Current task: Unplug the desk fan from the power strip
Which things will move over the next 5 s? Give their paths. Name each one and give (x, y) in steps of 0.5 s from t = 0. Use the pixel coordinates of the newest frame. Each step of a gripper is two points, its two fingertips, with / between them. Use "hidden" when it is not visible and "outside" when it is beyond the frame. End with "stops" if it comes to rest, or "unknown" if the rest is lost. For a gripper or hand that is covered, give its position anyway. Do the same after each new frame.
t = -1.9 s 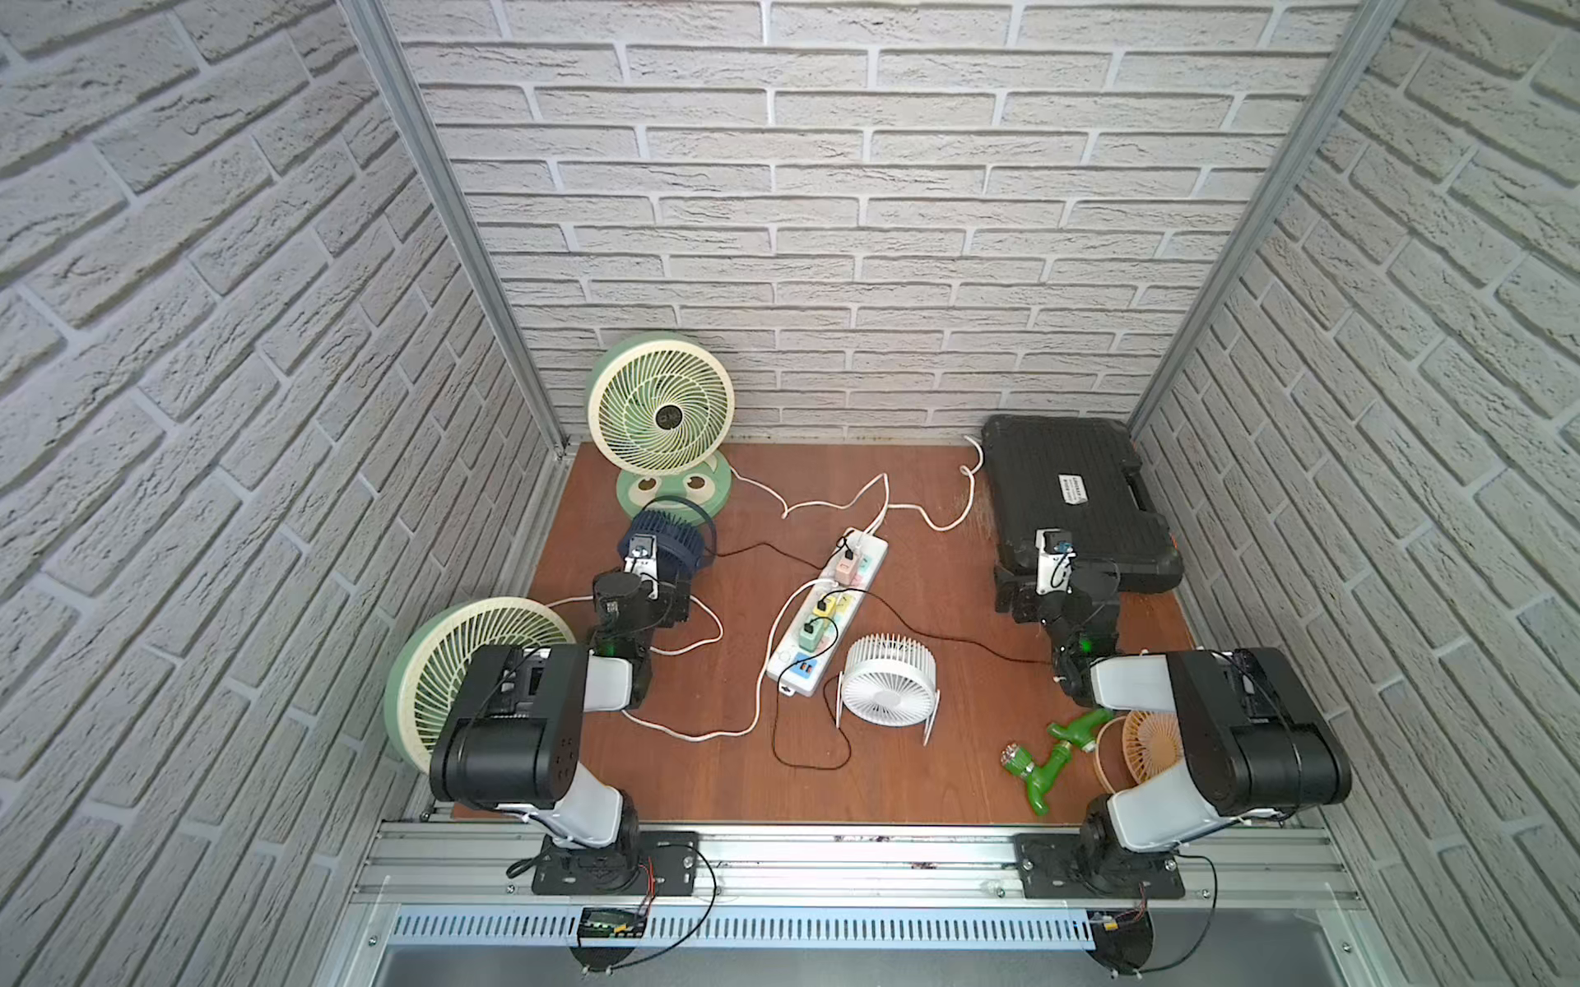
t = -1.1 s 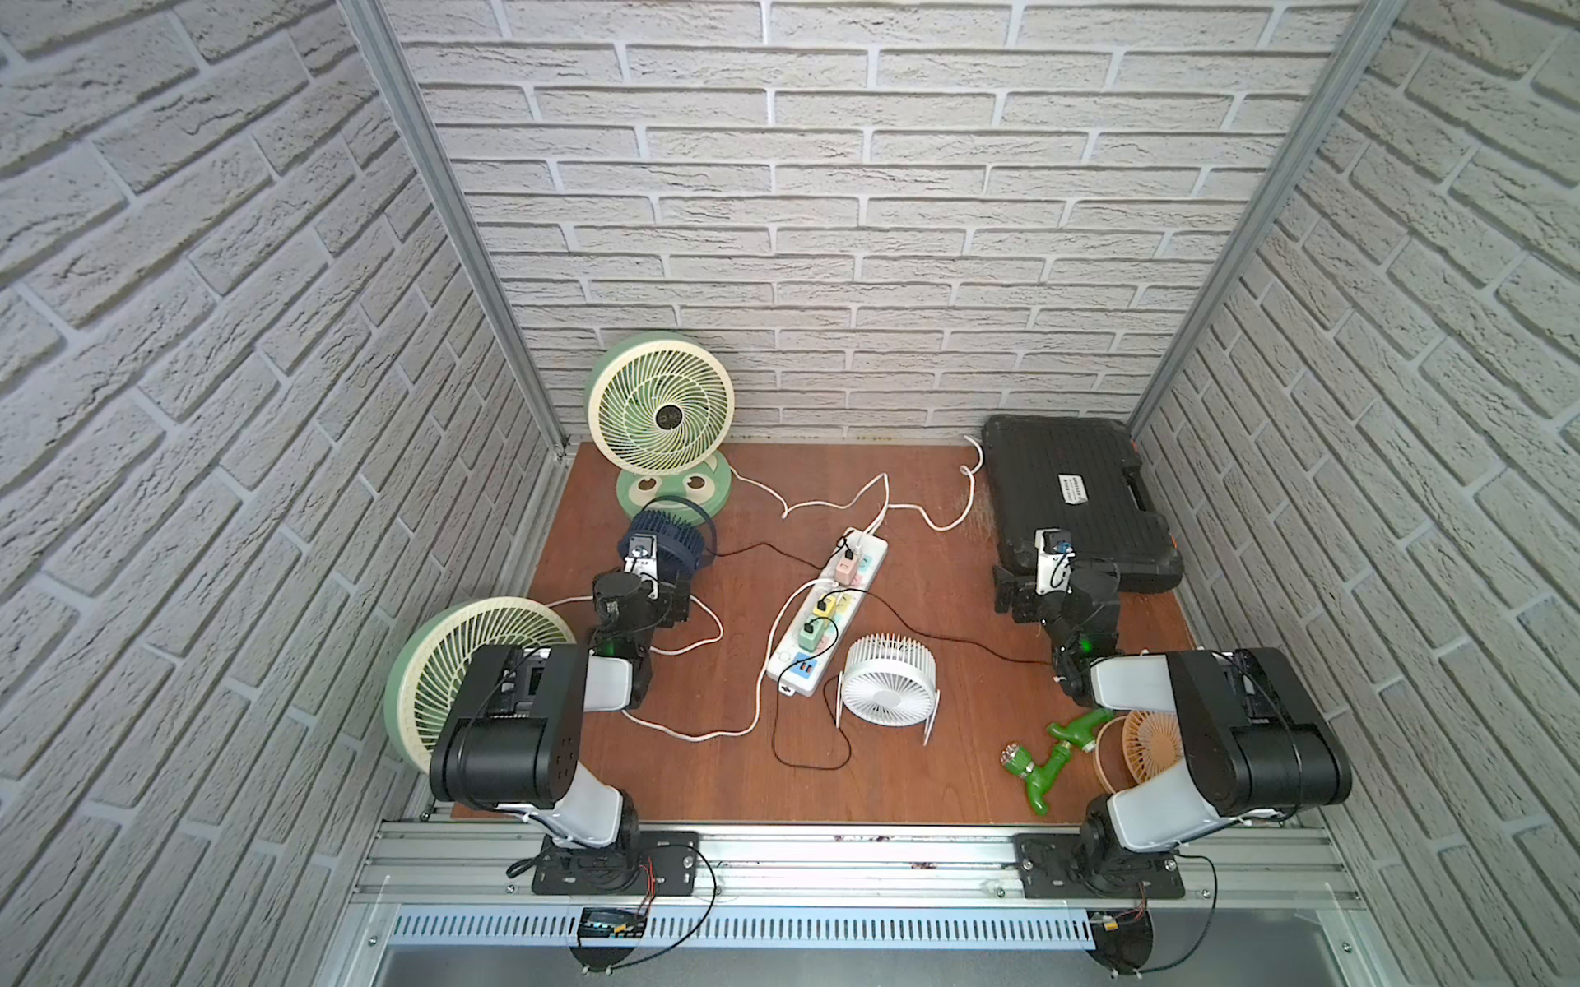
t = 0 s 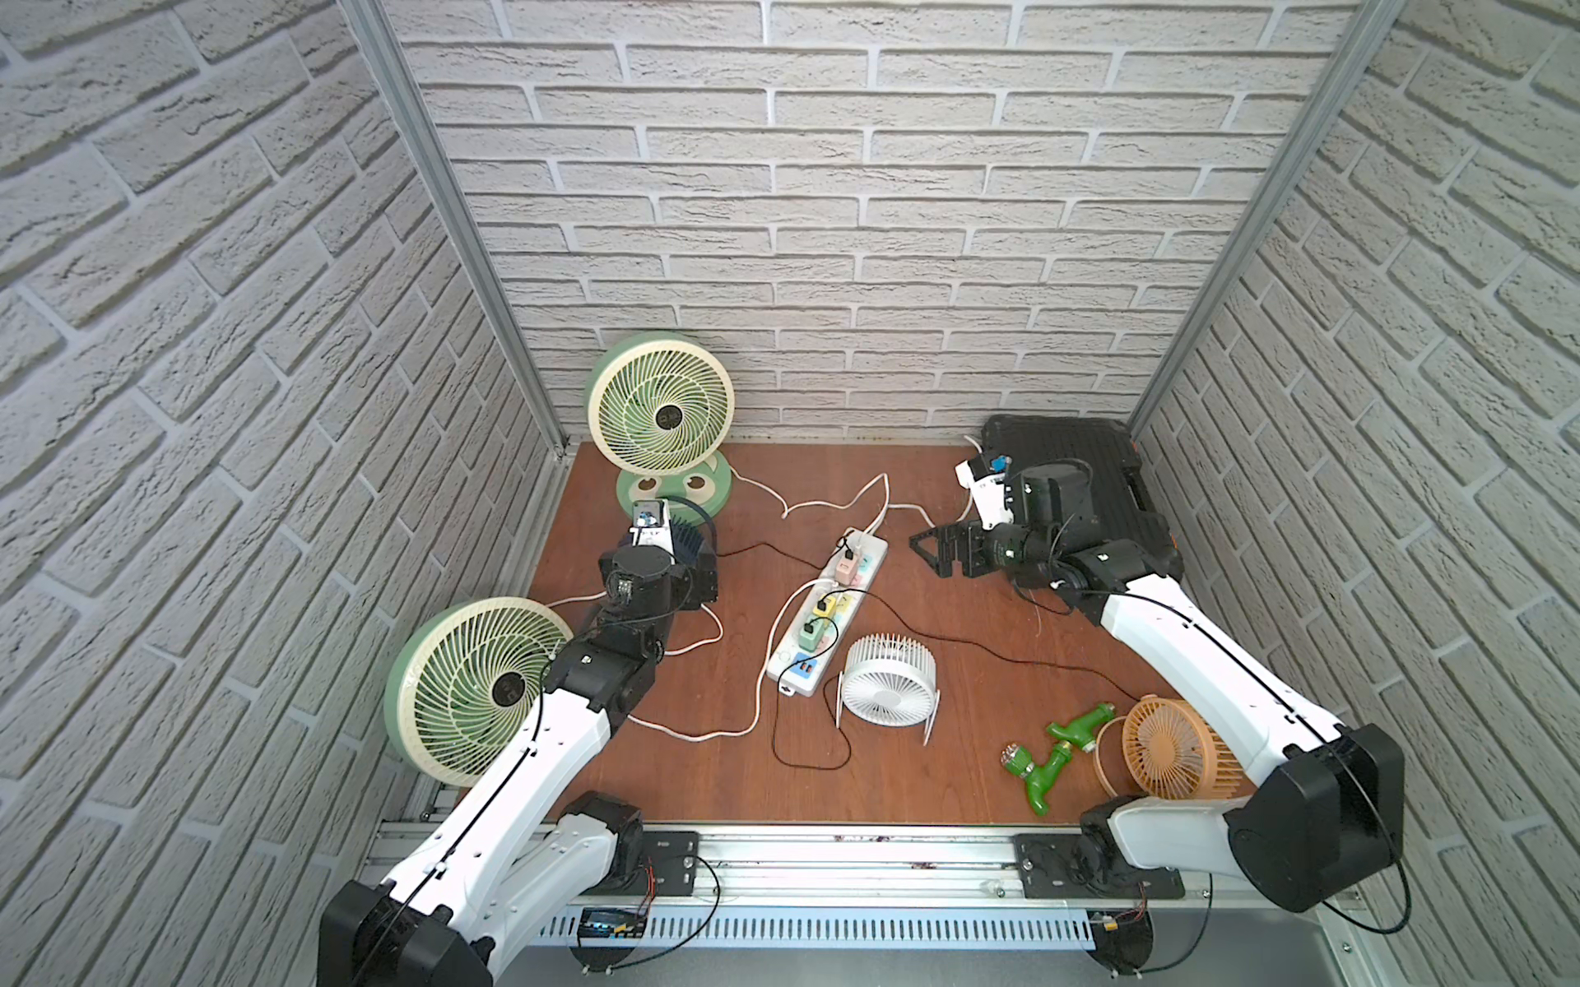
robot's left gripper: (638, 552)/(702, 543) (694, 584)/(754, 579) (735, 601)/(791, 604) (760, 613)/(811, 623) (773, 610)/(817, 622) (776, 613)/(815, 626) (788, 621)/(821, 632) (800, 634)/(821, 640) (804, 634)/(820, 640) (801, 633)/(818, 636) (810, 614)/(828, 618)
robot's right gripper: (912, 541)/(956, 530) (882, 564)/(903, 566) (858, 586)/(858, 586) (845, 617)/(845, 617) (836, 619)/(837, 619) (834, 624)/(835, 624) (835, 623)/(835, 623) stops

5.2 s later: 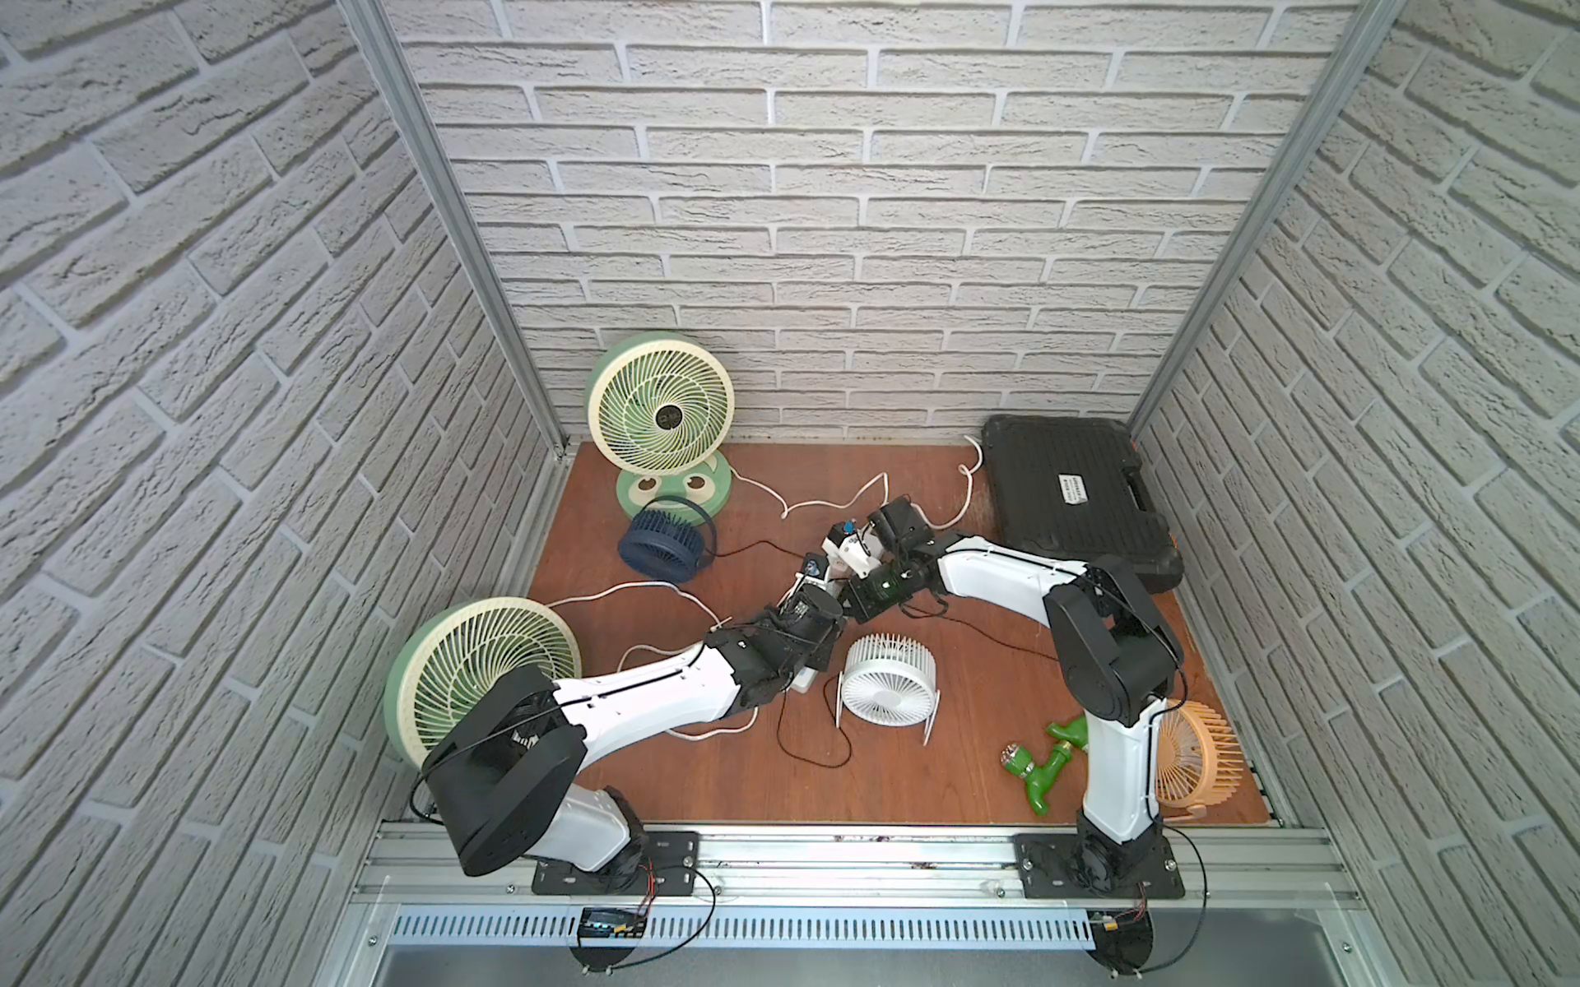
green plug adapter: hidden (807, 634) (812, 676) (821, 720) (820, 725) stops
robot's left gripper: (804, 616)/(822, 619) (789, 636)/(806, 639) (803, 690)/(819, 696) (812, 734)/(827, 738) (816, 732)/(831, 736) (795, 720)/(827, 729) (764, 657)/(801, 662) (773, 630)/(810, 636) (789, 616)/(825, 622) (799, 611)/(830, 616) (808, 604)/(827, 607)
robot's right gripper: (835, 611)/(836, 611) (835, 606)/(836, 605) (852, 571)/(853, 570) (853, 573)/(854, 573) (849, 577)/(850, 576) (847, 565)/(848, 565) (854, 577)/(855, 577) (848, 594)/(849, 594) (837, 603)/(837, 603) stops

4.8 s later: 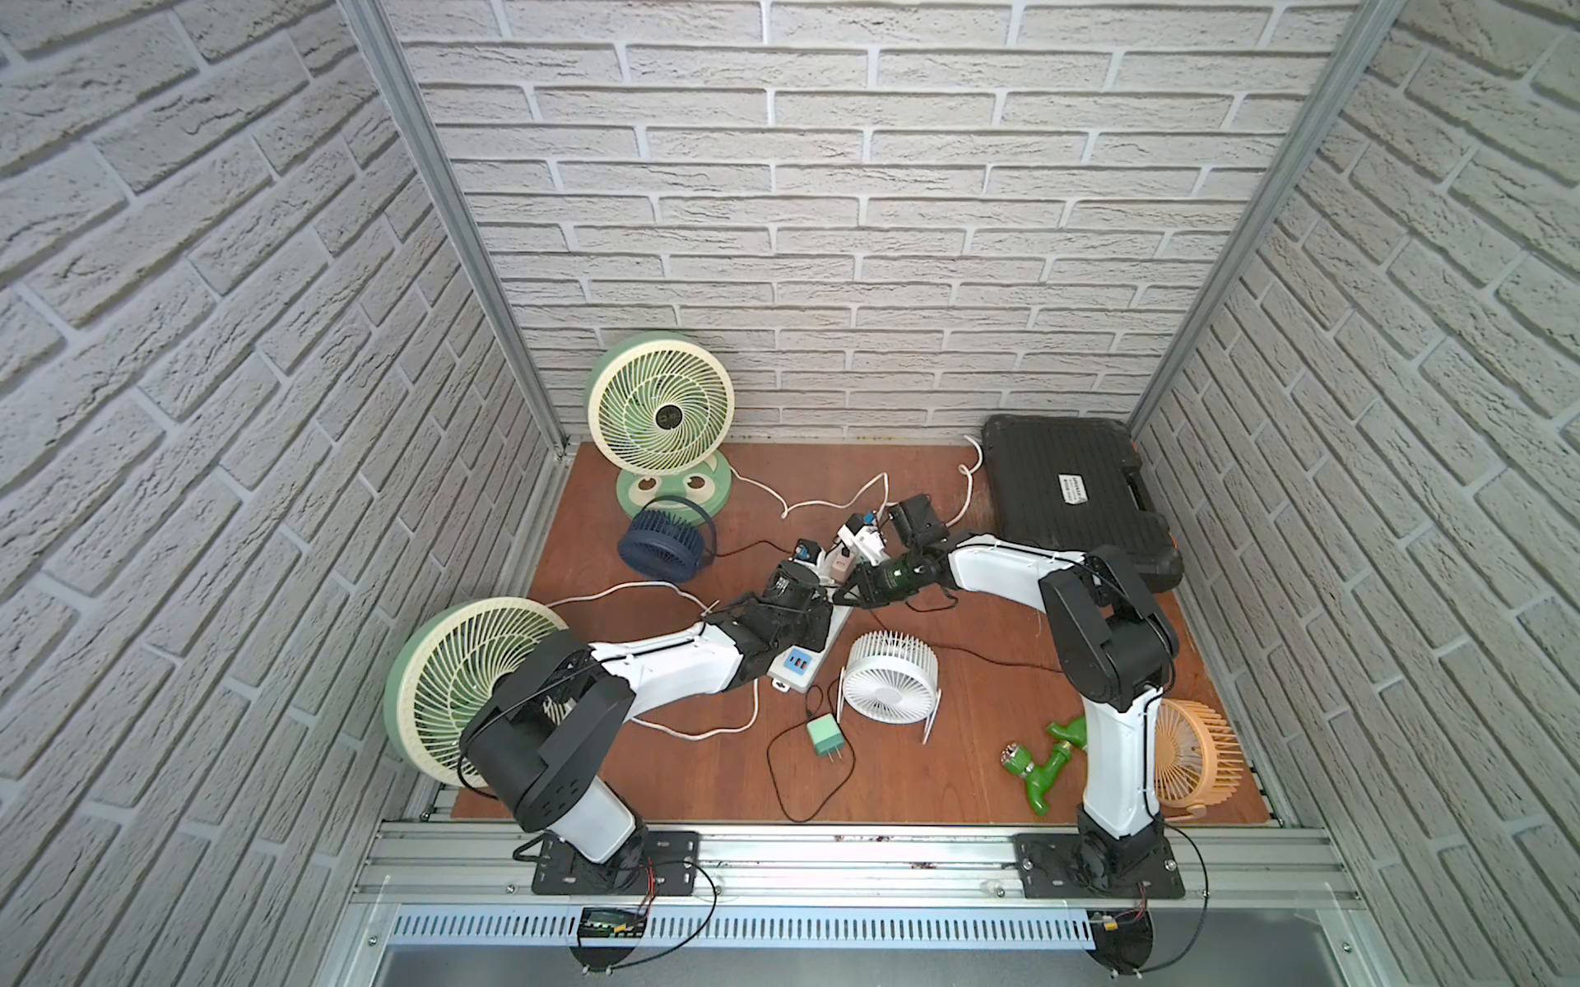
yellow plug adapter: hidden hidden hidden hidden hidden hidden (892, 557) (984, 580) (1029, 620) (1035, 640) (1034, 642)
robot's left gripper: (804, 606)/(830, 610) (811, 603)/(826, 605) (816, 601)/(832, 606) (818, 601)/(834, 607) (816, 598)/(832, 603) (823, 592)/(839, 596) (884, 545)/(900, 550) (983, 569)/(998, 575) (1034, 631)/(1048, 637) (1028, 625)/(1058, 638) (995, 596)/(1028, 614)
robot's right gripper: (835, 601)/(836, 601) (836, 599)/(837, 599) (836, 598)/(837, 598) (835, 597)/(836, 597) (835, 596)/(836, 596) (838, 588)/(839, 588) (940, 517)/(941, 517) (1031, 519)/(1032, 519) (1034, 536)/(1035, 536) (1020, 540)/(1021, 540) (996, 534)/(998, 534)

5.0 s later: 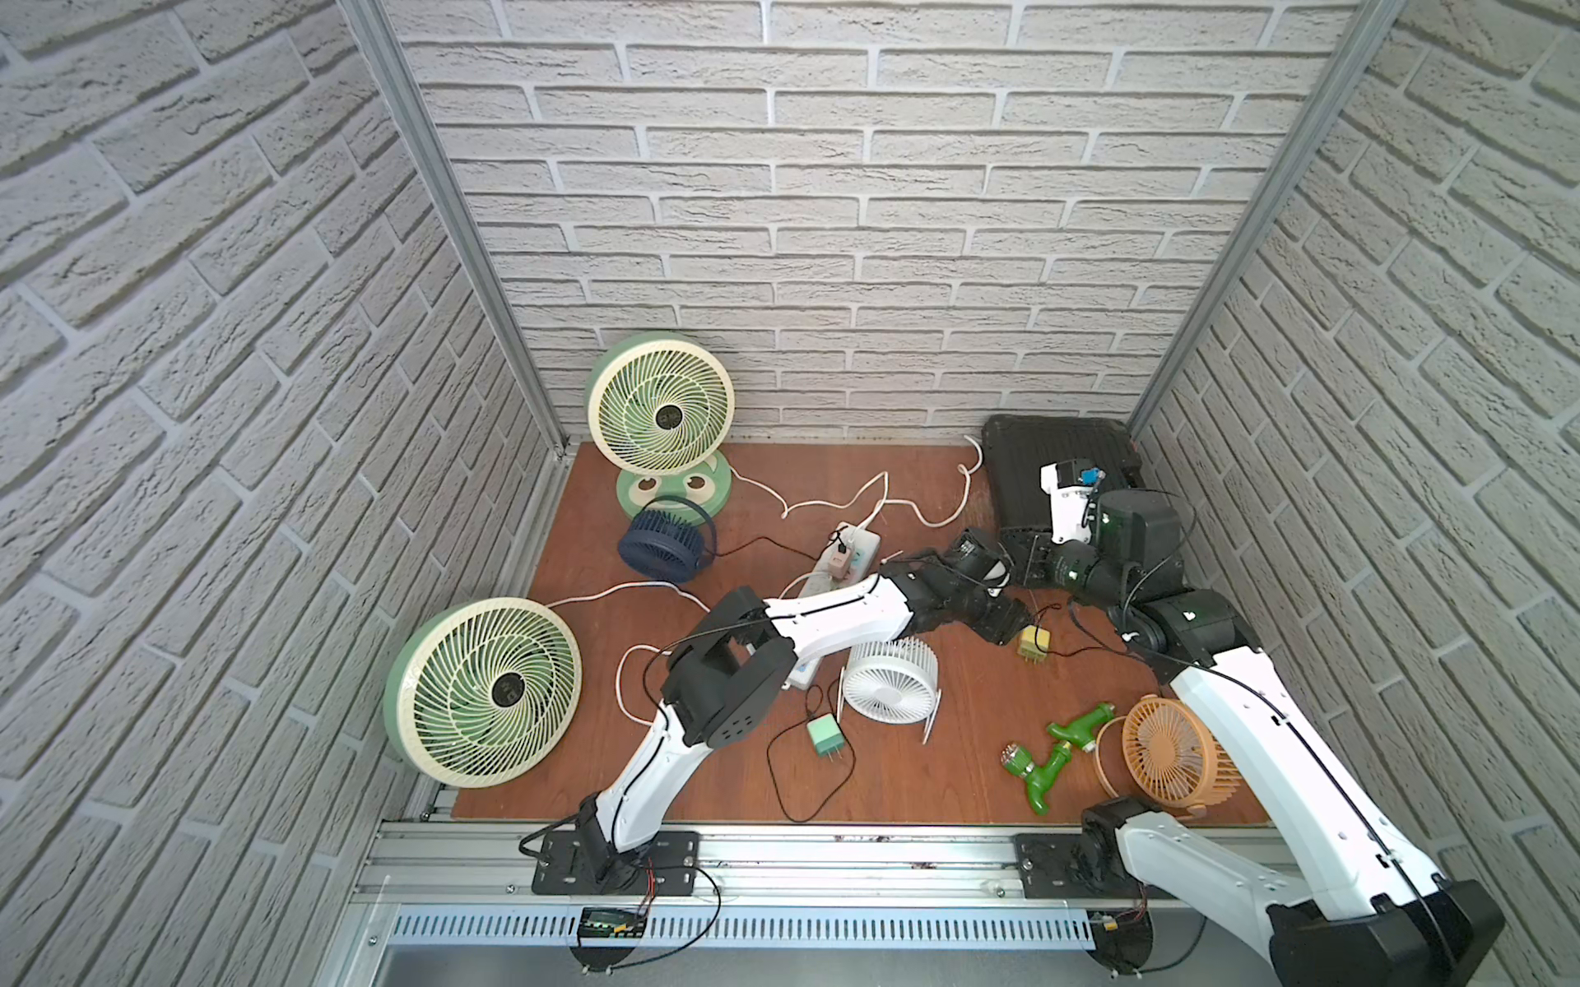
robot's left gripper: (1000, 600)/(1033, 618) (899, 571)/(933, 585) (834, 573)/(870, 584) (800, 596)/(832, 603) (802, 592)/(831, 597) (805, 594)/(831, 598) (815, 583)/(837, 586) stops
robot's right gripper: (998, 534)/(999, 534) (960, 539)/(961, 539) (908, 544)/(909, 544) (855, 566)/(856, 566) (845, 581)/(845, 581) stops

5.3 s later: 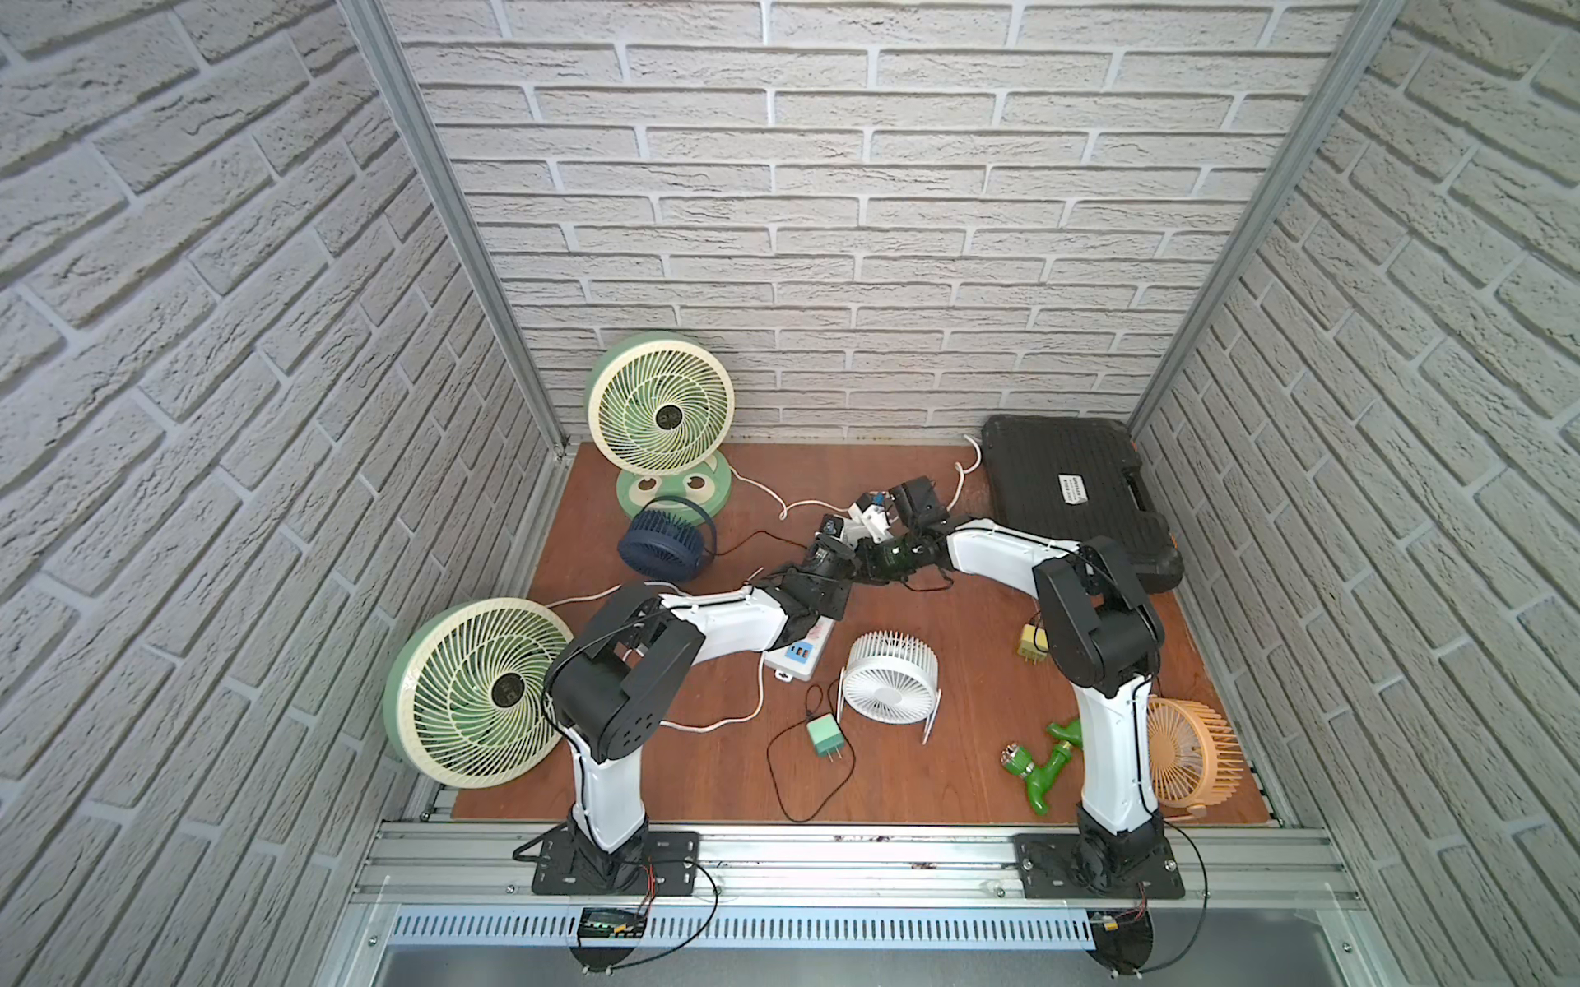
robot's left gripper: (822, 576)/(830, 577) (818, 563)/(827, 564) (737, 602)/(747, 601) (667, 659)/(677, 656) (660, 674)/(669, 669) (645, 672)/(675, 656) (702, 614)/(736, 608) (780, 578)/(814, 580) (806, 566)/(842, 570) (809, 570)/(846, 573) (819, 554)/(853, 556)
robot's right gripper: (839, 577)/(840, 577) (839, 577)/(840, 577) (842, 575)/(843, 575) (854, 534)/(855, 534) (861, 541)/(861, 541) (861, 541)/(861, 541) (858, 547)/(859, 547) (860, 558)/(861, 558) (855, 554)/(856, 554) stops

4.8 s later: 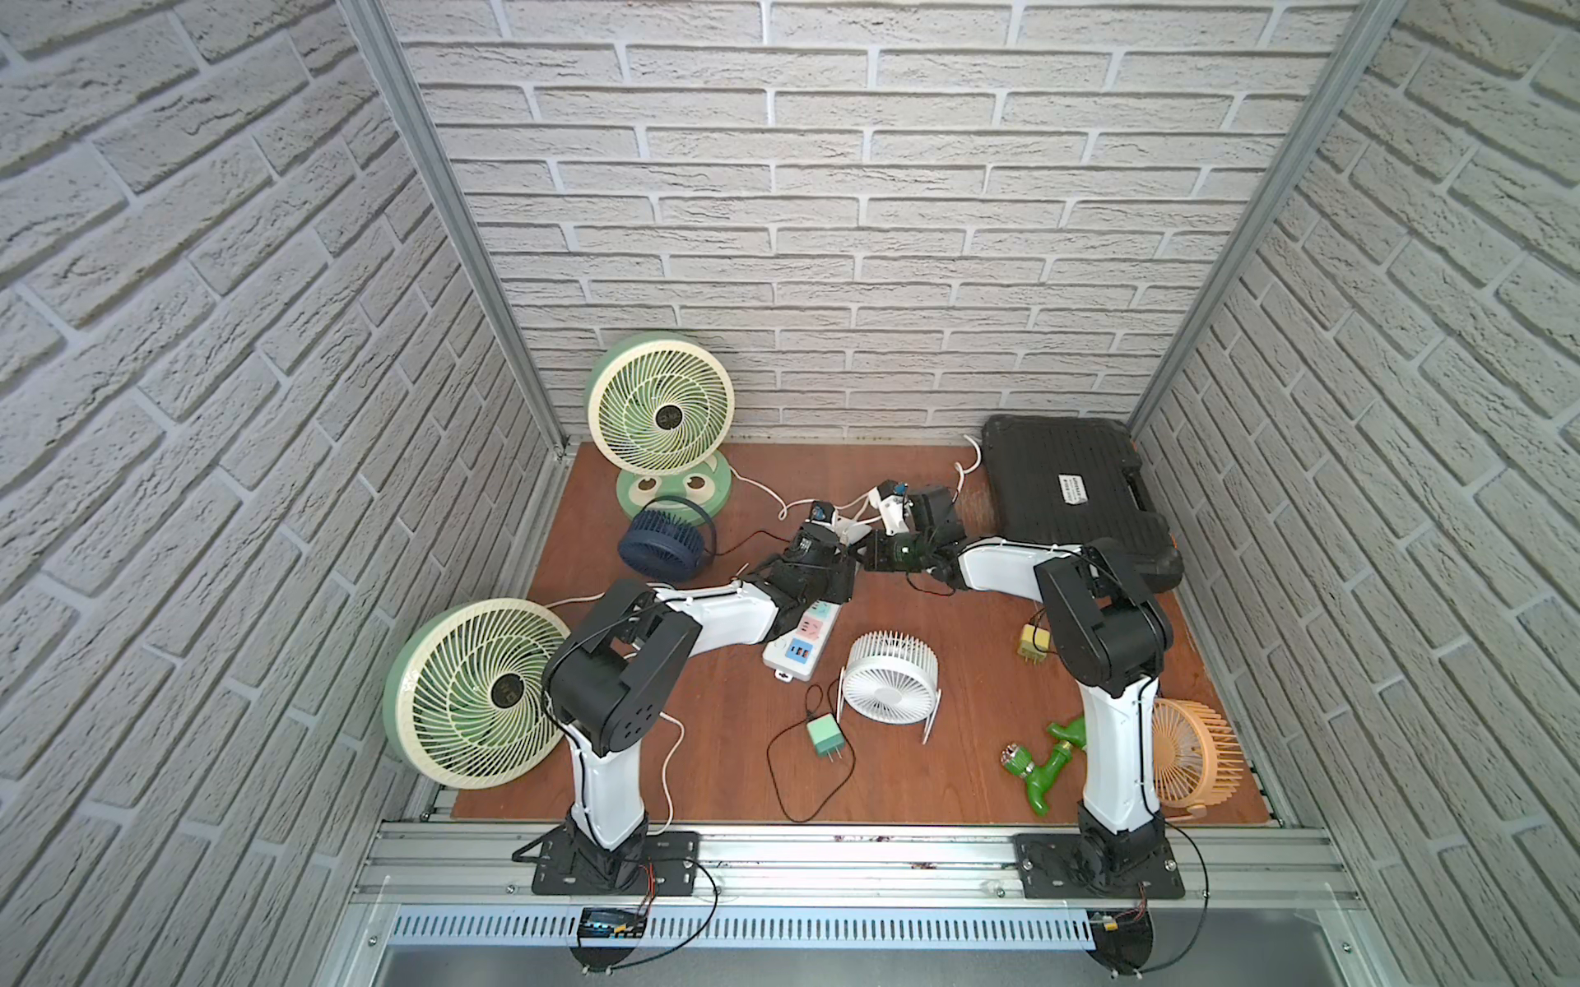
robot's left gripper: (815, 561)/(851, 564) (823, 553)/(852, 555) (828, 556)/(844, 557) (829, 556)/(845, 558) (828, 554)/(843, 556) (828, 550)/(845, 552) (808, 548)/(825, 550) (751, 538)/(767, 536) (722, 551)/(737, 545) (717, 566)/(740, 554) (719, 541)/(743, 531)
robot's right gripper: (850, 551)/(850, 551) (850, 551)/(850, 551) (849, 550)/(850, 550) (848, 548)/(848, 548) (847, 548)/(848, 548) (846, 547)/(847, 548) (847, 547)/(848, 547) (856, 540)/(857, 540) (863, 518)/(864, 518) (861, 535)/(864, 535) (852, 533)/(861, 533)

